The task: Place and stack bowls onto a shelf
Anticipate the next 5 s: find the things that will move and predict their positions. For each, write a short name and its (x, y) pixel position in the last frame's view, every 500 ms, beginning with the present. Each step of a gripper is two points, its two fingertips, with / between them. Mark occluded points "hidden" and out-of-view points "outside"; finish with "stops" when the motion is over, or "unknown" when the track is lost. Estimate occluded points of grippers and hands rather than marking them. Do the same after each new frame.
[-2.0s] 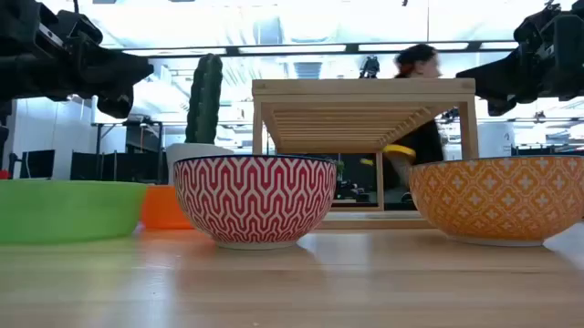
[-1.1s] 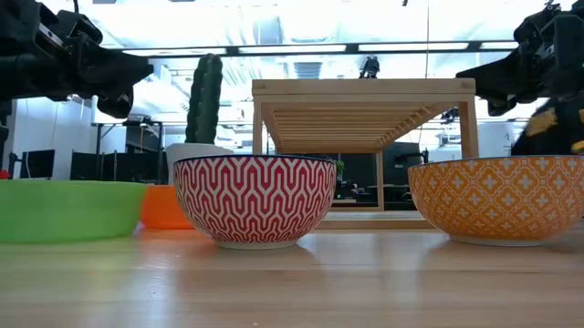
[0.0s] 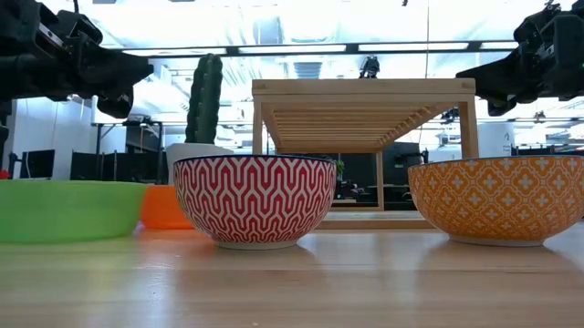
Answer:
robot's left gripper: (153, 70)/(149, 66) outside outside outside outside outside (233, 31)/(230, 24) (230, 100)/(215, 82) (222, 153)/(204, 146) (239, 197)/(228, 197) (230, 194)/(229, 194)
robot's right gripper: (454, 91)/(452, 93) (476, 16)/(470, 23) outside outside (444, 5)/(440, 12) (441, 9)/(436, 16) (443, 13)/(438, 21) (446, 1)/(441, 10) stops

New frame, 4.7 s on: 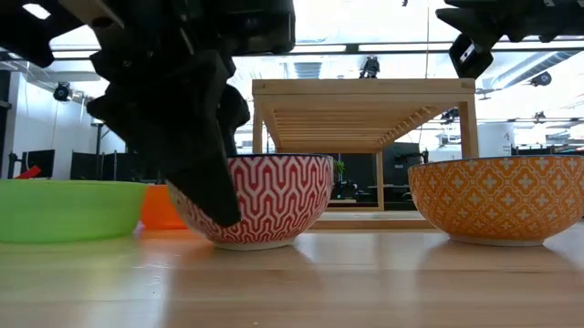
red and white patterned bowl: (251, 201) hidden hidden (323, 13) (322, 37) hidden hidden hidden hidden hidden hidden
robot's left gripper: (229, 206)/(220, 208) (216, 160)/(216, 160) outside outside (315, 45)/(315, 45) (317, 64)/(317, 64) (323, 107)/(323, 107) (323, 109)/(323, 109) (325, 106)/(324, 106) (298, 88)/(297, 84) (272, 20)/(268, 6)
robot's right gripper: (446, 2)/(440, 11) (446, 4)/(440, 12) (446, 4)/(440, 12) (446, 3)/(440, 11) outside/(439, 3) outside outside outside outside outside/(439, 3) (445, 3)/(439, 9)

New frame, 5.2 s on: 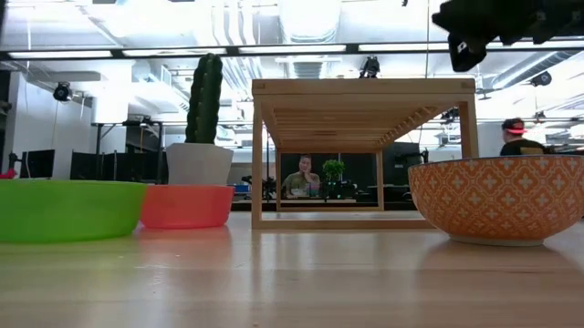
robot's left gripper: outside (230, 26)/(221, 18) (209, 3)/outside outside outside outside outside outside (195, 3)/outside (192, 19)/(190, 10) (191, 22)/(189, 13)
robot's right gripper: (441, 12)/(435, 19) (391, 34)/(392, 39) (354, 13)/(356, 16) (357, 51)/(357, 51) (340, 77)/(340, 77) (299, 85)/(299, 85) (293, 102)/(293, 102) (304, 104)/(304, 104) (312, 68)/(312, 68) (347, 51)/(347, 51) (368, 76)/(368, 76)

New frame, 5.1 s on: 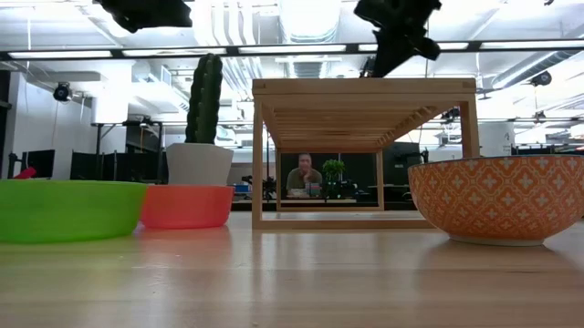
robot's left gripper: (191, 22)/(189, 13) (191, 22)/(189, 13) (191, 22)/(189, 13) (191, 22)/(189, 14) (191, 23)/(189, 14) (185, 65)/(183, 55) (169, 135)/(158, 128) (192, 188)/(185, 190) (189, 199)/(187, 200) (186, 142)/(186, 142) (229, 27)/(229, 27)
robot's right gripper: (375, 78)/(375, 78) (389, 92)/(389, 92) (378, 104)/(378, 104) (364, 111)/(364, 111) (360, 109)/(360, 109) (367, 86)/(367, 86) (365, 60)/(365, 60) (367, 46)/(367, 46) (372, 60)/(372, 60) (374, 66)/(374, 66) (392, 43)/(392, 43)

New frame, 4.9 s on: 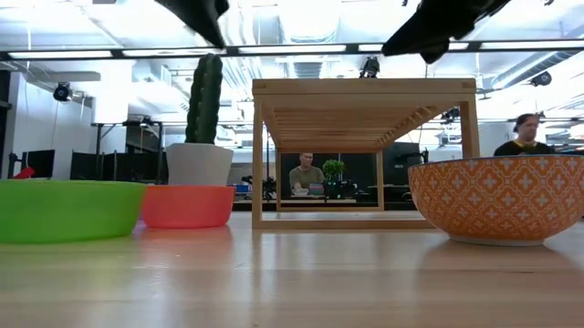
orange plastic bowl: (188, 207) (188, 207) (188, 207) (188, 207) (188, 207) (187, 196) (188, 140) (249, 70) (312, 57) (335, 72) (351, 81)
robot's left gripper: (221, 41)/(221, 41) (209, 72)/(209, 72) (195, 161)/(189, 163) (193, 187)/(188, 188) (196, 195)/(193, 195) (192, 197)/(191, 197) (186, 143)/(186, 143) (252, 14)/(252, 14) (323, 52)/(323, 52) (341, 60)/(341, 60) (349, 75)/(349, 75)
robot's right gripper: (388, 48)/(388, 48) (400, 34)/(400, 34) (403, 41)/(403, 41) (403, 41)/(403, 41) (403, 41)/(403, 41) (403, 41)/(403, 41) (403, 41)/(403, 41) (403, 41)/(403, 42) (418, 42)/(418, 42) (427, 29)/(427, 29) (427, 29)/(427, 29)

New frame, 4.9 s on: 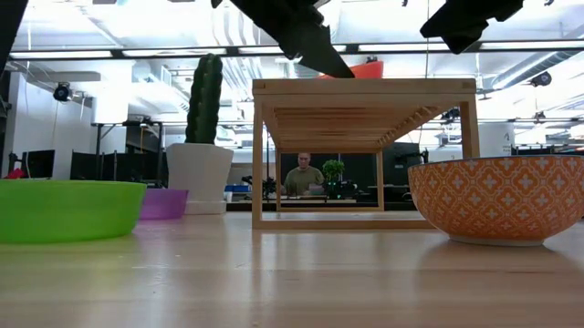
orange floral patterned bowl: (499, 200) (499, 200) (499, 200) (499, 200) (499, 200) (499, 200) (499, 200) (499, 200) (499, 200) (499, 198) (483, 97)
robot's left gripper: (349, 75)/(349, 75) (347, 76)/(348, 77) (333, 64)/(331, 65) (271, 58)/(266, 54) (248, 28)/(241, 20) (245, 33)/(237, 27) (229, 60)/(219, 57) (200, 76)/(192, 75) (193, 71)/(185, 69) (195, 69)/(187, 67) (199, 63)/(192, 61)
robot's right gripper: (427, 29)/(427, 29) (427, 29)/(427, 29) (428, 31)/(428, 31) (415, 47)/(415, 47) (420, 49)/(420, 49) (447, 32)/(447, 32) (546, 111)/(546, 111) (536, 132)/(552, 138) (516, 172)/(536, 175) (520, 194)/(521, 194) (525, 130)/(526, 130)

